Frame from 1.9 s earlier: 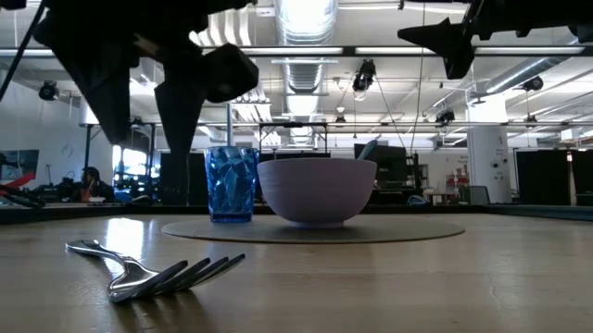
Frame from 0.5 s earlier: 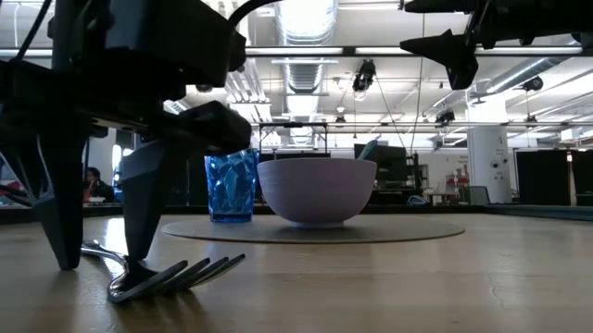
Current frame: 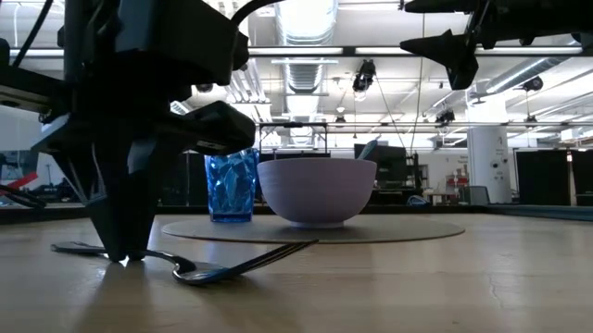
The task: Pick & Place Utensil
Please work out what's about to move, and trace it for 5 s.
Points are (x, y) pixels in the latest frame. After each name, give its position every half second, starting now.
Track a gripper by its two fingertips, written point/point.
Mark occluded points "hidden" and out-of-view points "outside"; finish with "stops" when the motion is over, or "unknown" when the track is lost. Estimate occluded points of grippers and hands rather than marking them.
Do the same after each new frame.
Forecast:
metal fork: (183, 263) (150, 251) (188, 204) (227, 155) (264, 105) (284, 79) (296, 63) (306, 50) (313, 35) (322, 20) (321, 24)
robot's left gripper: (109, 269)/(106, 270) (103, 234)/(102, 234) (129, 201)/(129, 201) (189, 142)/(189, 142) (234, 106)/(234, 106) (257, 78)/(257, 78) (270, 61)/(270, 61) (277, 50)/(277, 50) (287, 37)/(287, 37) (300, 26)/(300, 26) (300, 23)/(299, 24)
robot's right gripper: (404, 12)/(400, 44) (404, 11)/(400, 44) outside/(400, 16) outside outside outside/(350, 17) (309, 1)/(316, 40) (308, 10)/(315, 46) (306, 14)/(314, 50) (308, 15)/(316, 52) (311, 24)/(316, 44)

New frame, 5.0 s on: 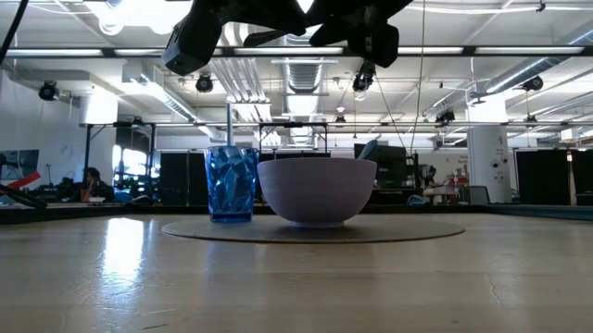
metal fork: (321, 24) (331, 34) (341, 44) (359, 54) (382, 45) (399, 13) (402, 5) (390, 15) (358, 19) (336, 30) (330, 34)
robot's left gripper: (300, 23)/(299, 24) (299, 24)/(299, 25) (303, 22)/(298, 35) (294, 3)/(291, 31) outside outside (266, 2)/outside (272, 8)/outside outside outside outside
robot's right gripper: (312, 25)/(316, 43) (315, 34)/(315, 35) (318, 40)/(318, 41) (346, 67)/(346, 68) (369, 62)/(369, 63) (383, 9)/(383, 9) outside (383, 3)/(383, 3) outside (323, 13)/(323, 13) (317, 17)/(317, 18)

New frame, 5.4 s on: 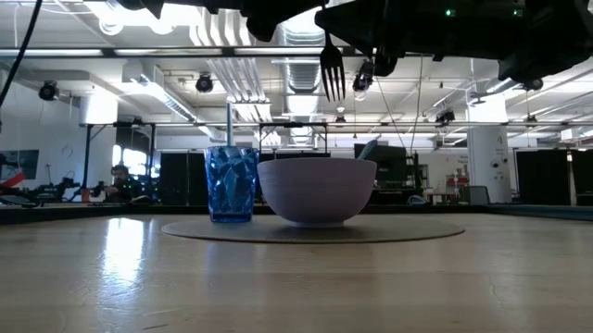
metal fork: (328, 34) (327, 36) (322, 51) (311, 68) (308, 74) (304, 80) (304, 78) (304, 77) (326, 72) (337, 58) (323, 70)
robot's left gripper: outside outside (322, 7)/(322, 7) (316, 35)/(316, 35) (311, 50)/(311, 50) (311, 50)/(311, 50) (310, 53)/(310, 53) (310, 55)/(310, 52) (310, 56)/(311, 47) (284, 39)/(283, 30) (243, 19)/(235, 8)
robot's right gripper: (316, 20)/(316, 20) (316, 20)/(316, 20) (316, 20)/(318, 27) (327, 28)/(331, 42) outside/(344, 10) (303, 7)/(307, 18) (306, 26)/(307, 27) (307, 28)/(307, 28) (323, 27)/(323, 27) (342, 17)/(342, 17) (324, 37)/(324, 37)

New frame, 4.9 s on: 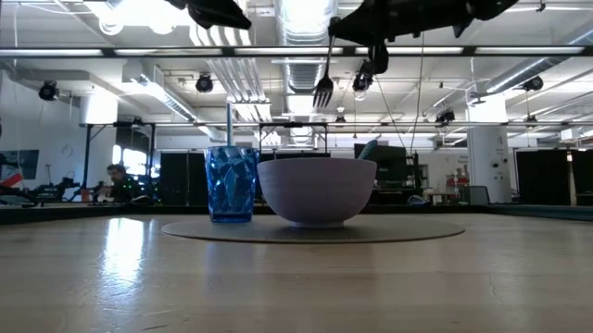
metal fork: (328, 63) (305, 100) (301, 139) (304, 155) (308, 163) (306, 161) (305, 160) (306, 164) (308, 168) stops
robot's left gripper: (248, 27)/(241, 17) (215, 13)/outside (188, 18)/(165, 2) stops
robot's right gripper: (330, 31)/(330, 31) (299, 73)/(299, 73) (290, 111)/(290, 111) (291, 134)/(291, 134) (294, 141)/(294, 141) (292, 139)/(292, 139) (291, 138)/(291, 138) (293, 145)/(293, 146) stops

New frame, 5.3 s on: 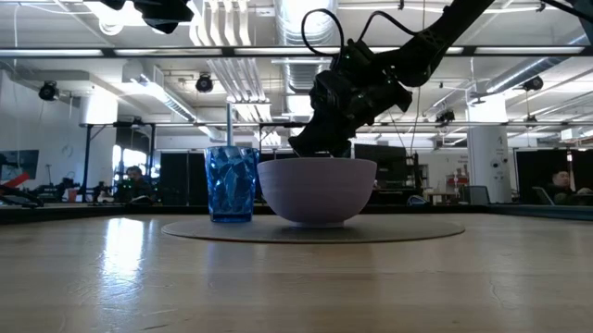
robot's left gripper: (192, 13)/outside (191, 13)/outside (192, 14)/outside (191, 11)/outside outside outside (127, 23)/(126, 23) (112, 38)/(111, 37) (108, 49)/(108, 49) (108, 50)/(108, 50) (108, 55)/(107, 54)
robot's right gripper: (292, 145)/(293, 149) (292, 143)/(294, 151) (293, 140)/(296, 149) (304, 94)/(305, 103) (351, 11)/(348, 20) (407, 5)/(406, 8) (439, 9)/(439, 9) (447, 33)/(447, 33) (456, 21)/(456, 21) (478, 19)/(478, 19) (479, 45)/(479, 45)

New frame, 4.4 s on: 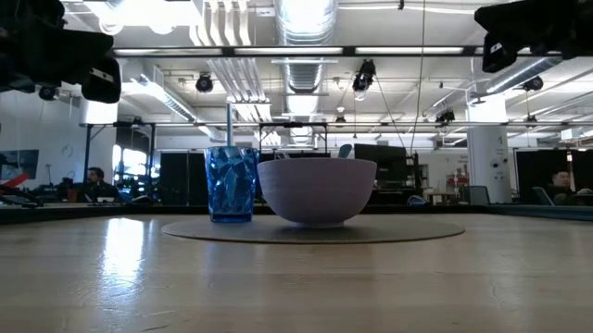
robot's right gripper: (475, 15)/(475, 15) (481, 35)/(481, 35) (476, 63)/(476, 63) (475, 90)/(475, 90) stops

